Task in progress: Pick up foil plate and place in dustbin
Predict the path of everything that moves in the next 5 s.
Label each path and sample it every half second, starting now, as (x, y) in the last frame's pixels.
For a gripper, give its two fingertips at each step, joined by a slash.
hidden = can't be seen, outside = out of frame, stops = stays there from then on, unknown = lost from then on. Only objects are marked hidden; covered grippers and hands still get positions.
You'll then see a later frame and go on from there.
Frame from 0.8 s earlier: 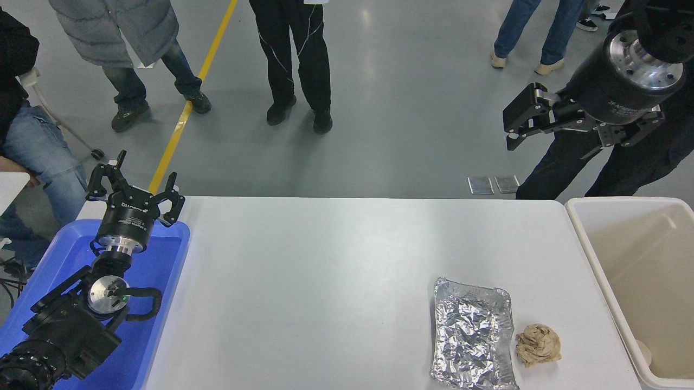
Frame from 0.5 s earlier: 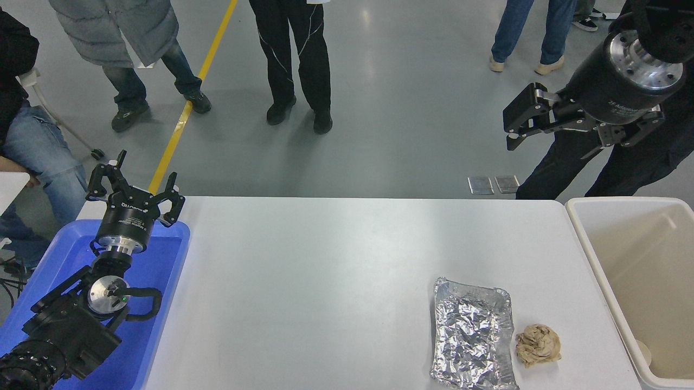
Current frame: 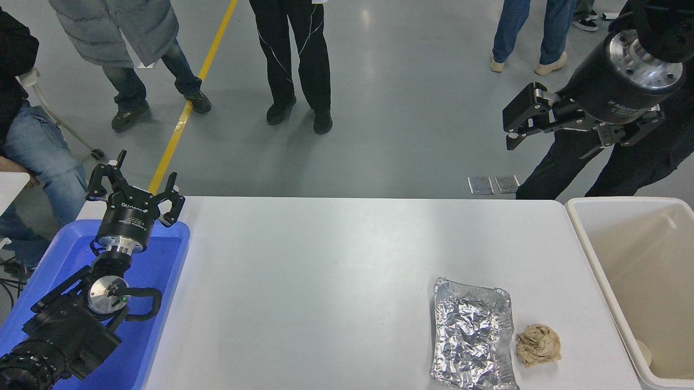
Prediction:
crinkled silver foil plate: (473, 335) (473, 335) (473, 335) (473, 335) (473, 335) (473, 335) (473, 335) (467, 338) (460, 330) (484, 244) (527, 204)
robot's right gripper: (518, 146)/(584, 153) (520, 149)/(586, 157) (498, 216)/(555, 230) (482, 288)/(533, 301) (488, 303)/(535, 310) (483, 310)/(525, 317) (498, 319)/(509, 321) (503, 332)/(503, 332) (506, 324)/(506, 324) (527, 245)/(527, 245) (582, 195)/(582, 195)

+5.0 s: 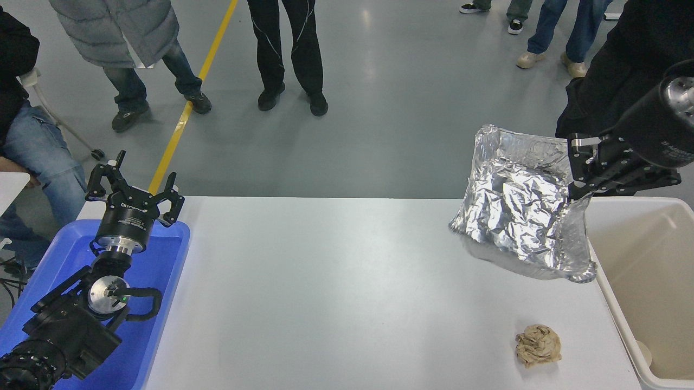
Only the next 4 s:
crinkled silver foil plate: (525, 204) (613, 221) (684, 240) (684, 264) (678, 280) hidden hidden hidden hidden
robot's right gripper: (580, 196)/(580, 196) outside outside outside outside outside outside (606, 251)/(660, 279) (534, 215)/(596, 229)

